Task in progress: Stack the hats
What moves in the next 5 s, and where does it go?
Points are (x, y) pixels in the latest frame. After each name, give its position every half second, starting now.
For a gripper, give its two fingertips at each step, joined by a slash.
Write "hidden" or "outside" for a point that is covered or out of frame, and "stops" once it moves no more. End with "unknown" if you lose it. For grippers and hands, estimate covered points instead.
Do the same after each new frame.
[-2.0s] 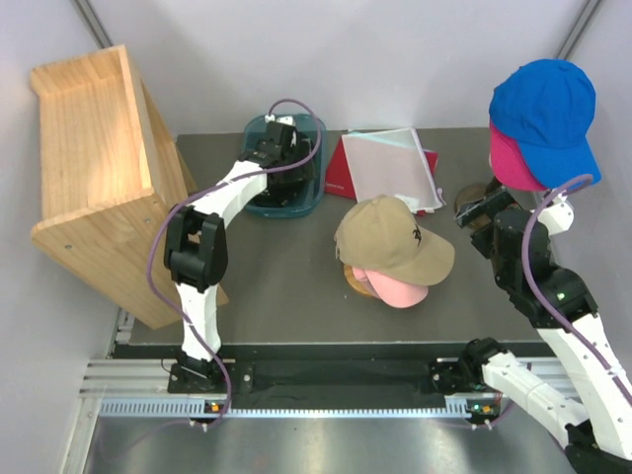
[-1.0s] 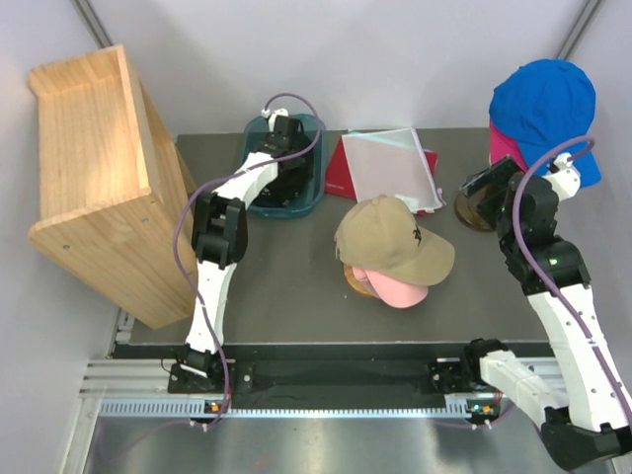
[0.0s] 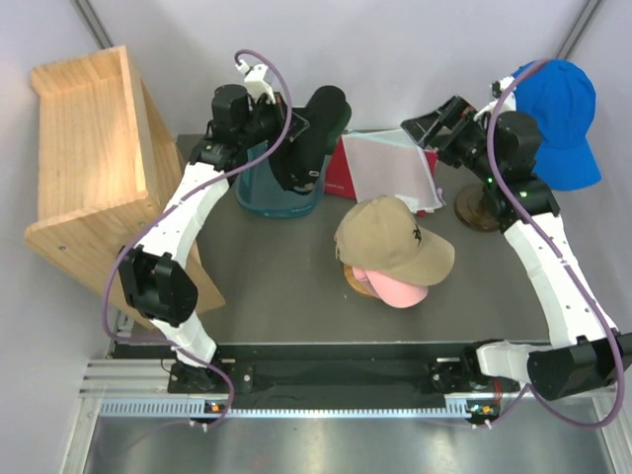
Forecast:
black baseball cap: (307, 140) (300, 144) (286, 186) (284, 187) (279, 167) (288, 157) (315, 170) (318, 173) (360, 175) (361, 211) (372, 217)
dark green baseball cap: (316, 138) (312, 143) hidden hidden (296, 181) (293, 182) (288, 183) stops
robot's left gripper: (307, 124)/(307, 124) (297, 131)/(297, 131) (287, 175)/(293, 176) (287, 173)/(290, 173) (274, 148)/(274, 148) (284, 139)/(284, 139) (308, 159)/(308, 159) (307, 166)/(308, 166) (284, 139)/(319, 150) (285, 127)/(318, 132) (283, 131)/(316, 135)
robot's right gripper: (404, 123)/(428, 137) (368, 119)/(388, 131) (364, 127)/(383, 140) (361, 128)/(380, 141) (357, 131)/(377, 144) (350, 132)/(367, 148) (340, 122)/(353, 138) (340, 140)/(340, 140) (391, 147)/(391, 148) (397, 187)/(397, 188) (421, 204)/(421, 205)

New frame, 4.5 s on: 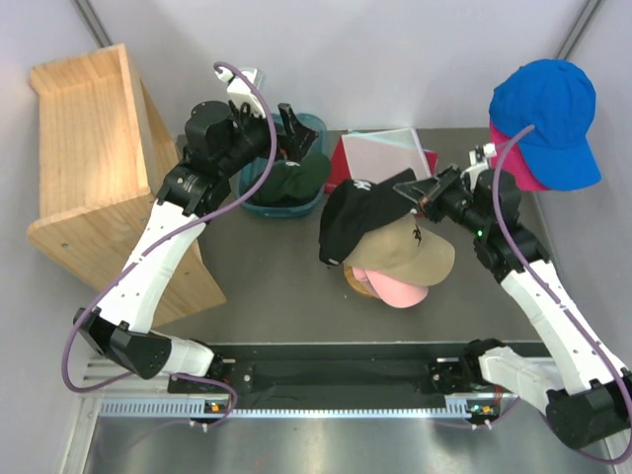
black baseball cap: (361, 211) (373, 217) (384, 222) (391, 228) (389, 230) (379, 221) stops
dark green baseball cap: (288, 183) (288, 183) (288, 183) (288, 183) (288, 183) (288, 183) (288, 183) (288, 183) (289, 181) (291, 146) (304, 143)
tan baseball cap: (392, 240) (393, 242) (394, 245) (394, 247) (390, 246) (380, 237) stops
light pink baseball cap: (386, 264) (386, 264) (386, 265) (386, 266) (383, 263) (373, 253) stops
robot's left gripper: (285, 127)/(318, 132) (283, 131)/(316, 135) (285, 135)/(317, 138) (286, 140)/(318, 142) (286, 142)/(317, 144) (285, 147)/(316, 147) (285, 172)/(316, 169) (276, 187)/(305, 182) (289, 187)/(289, 187) (289, 143)/(289, 143) (308, 132)/(308, 132)
robot's right gripper: (397, 188)/(397, 188) (421, 204)/(421, 205) (432, 218)/(432, 218) (440, 230)/(440, 230) (440, 243)/(441, 243) (425, 229)/(425, 230) (413, 232)/(436, 255) (443, 212)/(465, 238) (440, 192)/(466, 216) (413, 155)/(438, 176) (389, 121)/(404, 143)

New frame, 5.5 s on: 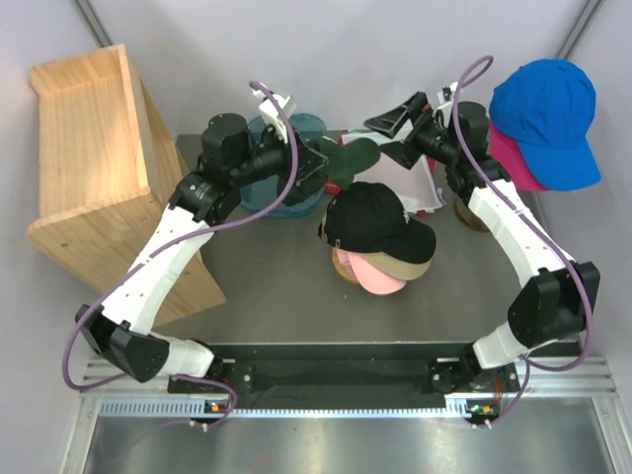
dark green baseball cap: (329, 167) (341, 174) (352, 165) (338, 155) (319, 182) (335, 210) (352, 207) (360, 213) (368, 215) (374, 217) (377, 217)
robot's left gripper: (326, 159)/(326, 159) (335, 167)/(335, 167) (322, 161)/(337, 172) (232, 120)/(272, 119) (221, 121)/(259, 111) (228, 123)/(264, 112) (228, 123)/(265, 112) (228, 124)/(265, 114) (230, 124)/(267, 114) stops
robot's right gripper: (365, 123)/(378, 146) (359, 130)/(367, 151) (362, 141)/(362, 141) (384, 112)/(384, 113) (350, 152)/(350, 152) (369, 182)/(369, 182) (389, 179)/(389, 179) (397, 189)/(397, 189) (410, 197)/(410, 198) (416, 208)/(416, 208) (422, 215)/(422, 215)

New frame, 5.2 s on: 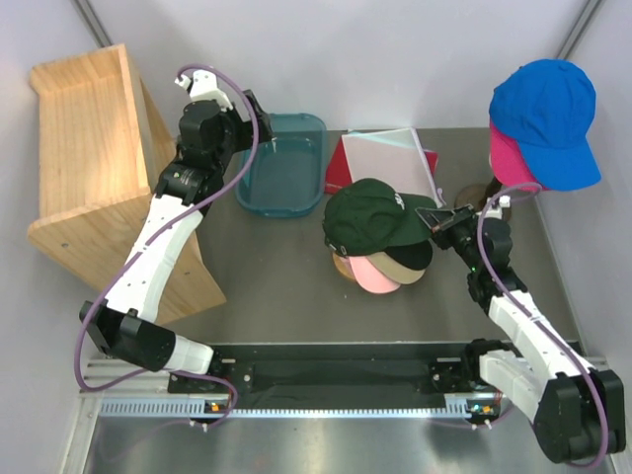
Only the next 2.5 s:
robot's left gripper: (231, 127)/(268, 117) (228, 128)/(264, 117) (227, 128)/(263, 118) (231, 137)/(267, 128) (220, 157)/(258, 149) (210, 159)/(249, 151)
robot's right gripper: (420, 213)/(420, 214) (424, 216)/(425, 217) (425, 221)/(432, 229) (442, 237)/(468, 255) (480, 216)/(512, 235) (482, 216)/(514, 236)

